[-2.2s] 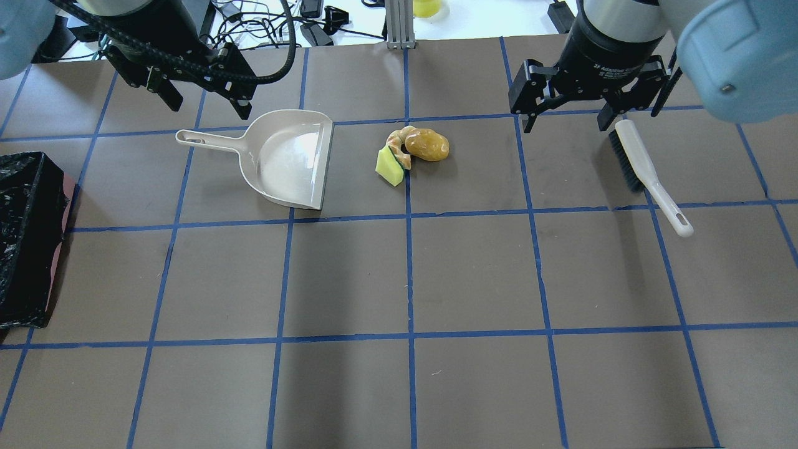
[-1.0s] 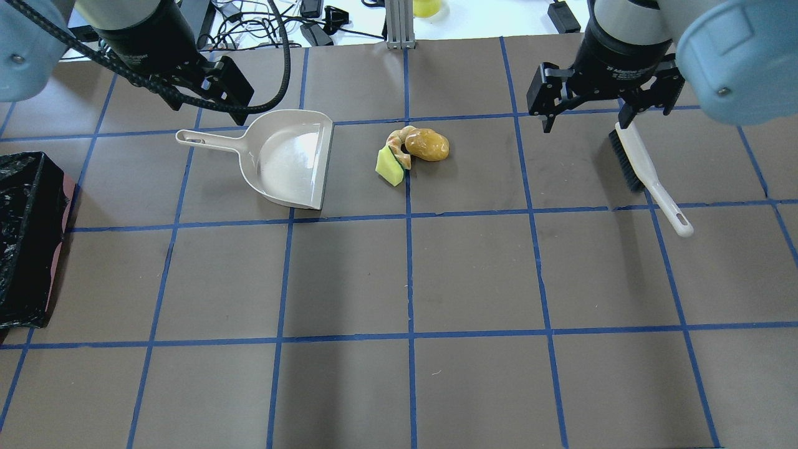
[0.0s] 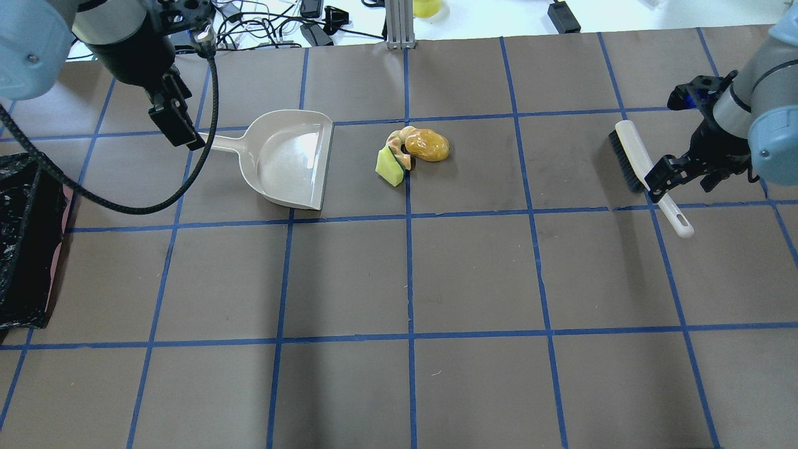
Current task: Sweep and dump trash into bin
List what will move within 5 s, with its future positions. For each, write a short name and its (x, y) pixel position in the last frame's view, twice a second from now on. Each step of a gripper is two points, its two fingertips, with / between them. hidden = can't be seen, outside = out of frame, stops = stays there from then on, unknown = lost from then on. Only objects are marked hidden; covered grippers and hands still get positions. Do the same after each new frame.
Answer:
white brush with black bristles: (645, 172) (645, 172) (645, 172) (649, 168) (655, 163) (647, 144) (610, 134) (552, 136) (486, 143) (454, 156) (444, 159)
robot's left gripper: (188, 102)/(202, 147) (187, 117)/(184, 160) (188, 119)/(182, 158) (195, 136)/(189, 172) (199, 123)/(190, 158) (206, 121)/(198, 155) (212, 129)/(204, 161) (218, 137)/(213, 159) (223, 141)/(220, 152) (227, 137)/(224, 149) (234, 133)/(231, 145)
robot's right gripper: (652, 198)/(701, 189) (649, 213)/(691, 203) (652, 224)/(687, 215) (668, 226)/(681, 222) (683, 216)/(696, 213) (670, 200)/(686, 197) (620, 186)/(636, 185) (560, 192)/(576, 191) (489, 196)/(503, 196) (455, 209)/(469, 209) (446, 212)/(459, 212)

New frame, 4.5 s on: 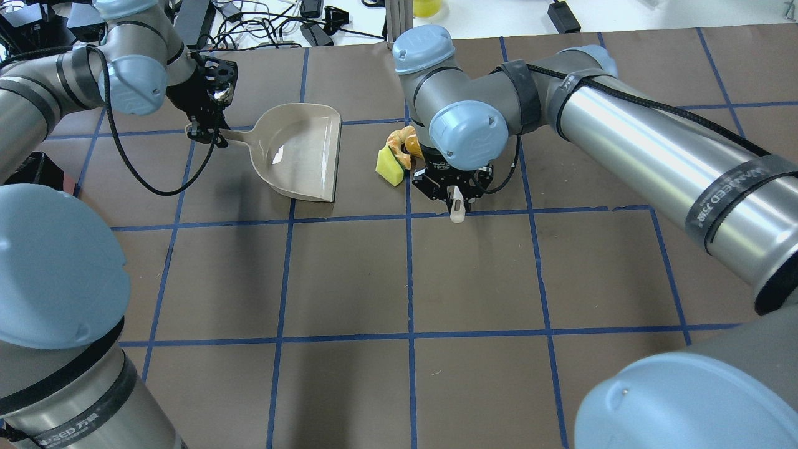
white brush with black bristles: (451, 157) (443, 159) (431, 162) (409, 166) (380, 167) (349, 169) (317, 172) (303, 166) (296, 163) (305, 161) (342, 150)
small croissant: (400, 145) (400, 146) (395, 146) (378, 145) hidden hidden (335, 122) (330, 122) (328, 122) hidden hidden
robot's right gripper: (454, 210)/(468, 210) (445, 212)/(459, 212) (435, 215)/(449, 215) (414, 222)/(428, 222) (388, 222)/(401, 221) (358, 222)/(372, 222) (324, 226)/(337, 227) (296, 220)/(310, 223) (284, 213)/(297, 217) (297, 215)/(311, 218) (339, 212)/(353, 213)

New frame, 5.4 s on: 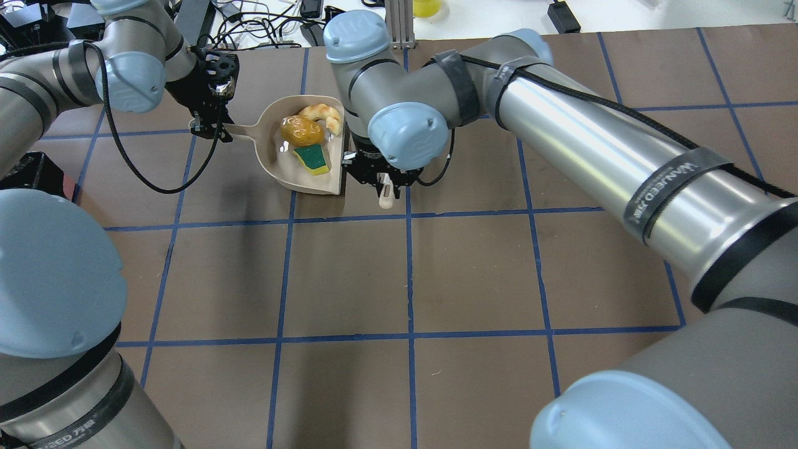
beige dustpan: (292, 142) (255, 134) (171, 148) (67, 167) (2, 194) hidden hidden hidden hidden hidden (0, 153)
white brush with black bristles: (378, 138) (496, 133) (602, 143) (649, 148) (652, 149) (648, 152) (644, 155) (642, 157) (642, 160) stops
brown potato: (302, 131) (265, 123) (180, 135) (69, 152) hidden hidden hidden hidden (0, 271) stops
small croissant: (324, 117) (289, 107) (209, 119) (103, 135) hidden hidden hidden hidden (8, 212) stops
yellow and green sponge piece: (312, 158) (277, 150) (192, 164) (77, 184) hidden hidden hidden hidden hidden (4, 258) (4, 259)
robot's left gripper: (232, 131)/(229, 143) (194, 126)/(192, 139) (106, 140)/(101, 153) outside outside outside outside outside outside outside outside
robot's right gripper: (382, 195)/(396, 196) (489, 187)/(504, 188) (613, 194)/(628, 194) (669, 199)/(684, 198) (666, 202)/(681, 201) (662, 205)/(676, 203) (660, 206)/(674, 204) (659, 207)/(672, 206) (658, 209)/(672, 208) (647, 203)/(694, 199) (681, 168)/(738, 162)

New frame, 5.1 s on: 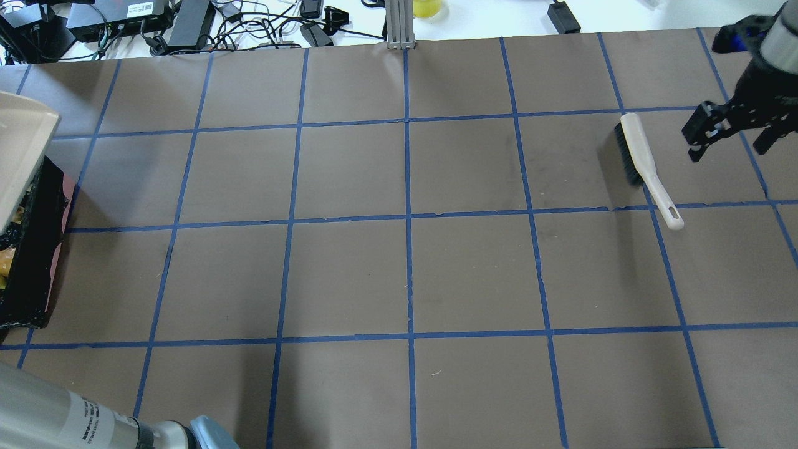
beige dustpan: (0, 153) (87, 123) (200, 119) (229, 130) (258, 141) (277, 151) stops
robot's left gripper: outside (14, 96)/(7, 111) (137, 103)/(132, 115) (201, 117)/(199, 128) (216, 135)/(214, 146) (218, 137)/(215, 148) (220, 133)/(216, 150) (219, 125)/(219, 143) (241, 115)/(255, 135) (222, 115)/(254, 132) (186, 146)/(229, 160)
robot's right gripper: (694, 157)/(755, 151) (697, 119)/(775, 117) (586, 117)/(661, 112) (562, 120)/(632, 114) (548, 115)/(613, 111) stops

